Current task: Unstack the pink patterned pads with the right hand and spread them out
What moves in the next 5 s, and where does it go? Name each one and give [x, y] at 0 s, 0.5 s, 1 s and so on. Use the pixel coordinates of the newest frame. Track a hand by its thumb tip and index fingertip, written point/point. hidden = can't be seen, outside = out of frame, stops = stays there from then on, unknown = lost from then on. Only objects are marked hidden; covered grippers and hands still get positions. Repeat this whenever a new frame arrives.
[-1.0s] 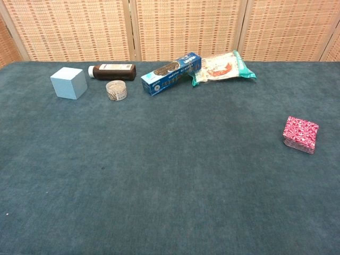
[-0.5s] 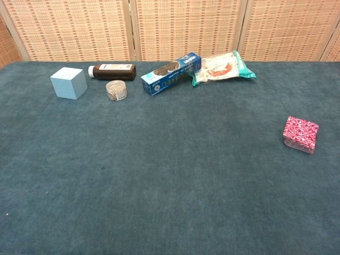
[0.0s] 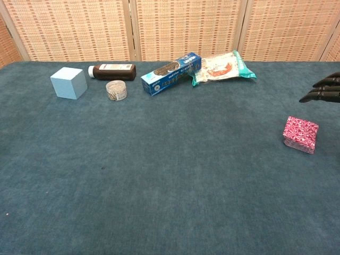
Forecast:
pink patterned pad: [301, 132] [301, 132] [301, 132] [303, 133] [302, 131] [293, 130] [254, 147] [245, 154] stops
right robot hand: [339, 126]/[300, 101] [325, 141]/[282, 117] [318, 145]/[282, 126] [317, 145]/[286, 130] [315, 142]/[286, 127] [307, 140]/[275, 124] [267, 155]/[236, 139] [273, 158]/[225, 129] [334, 135]/[282, 111] [326, 148]/[278, 122] [316, 147]/[279, 126]

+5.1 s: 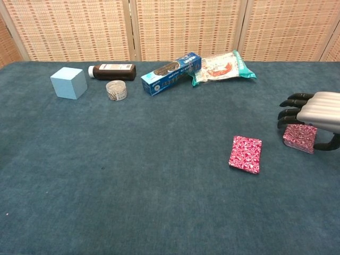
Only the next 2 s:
stack of pink patterned pads: [300, 135] [301, 135] [302, 136] [304, 150] [318, 191]
right robot hand: [314, 147]/[279, 127] [313, 146]/[284, 131] [311, 146]/[284, 130] [315, 160]/[282, 143] [336, 201]/[294, 184]

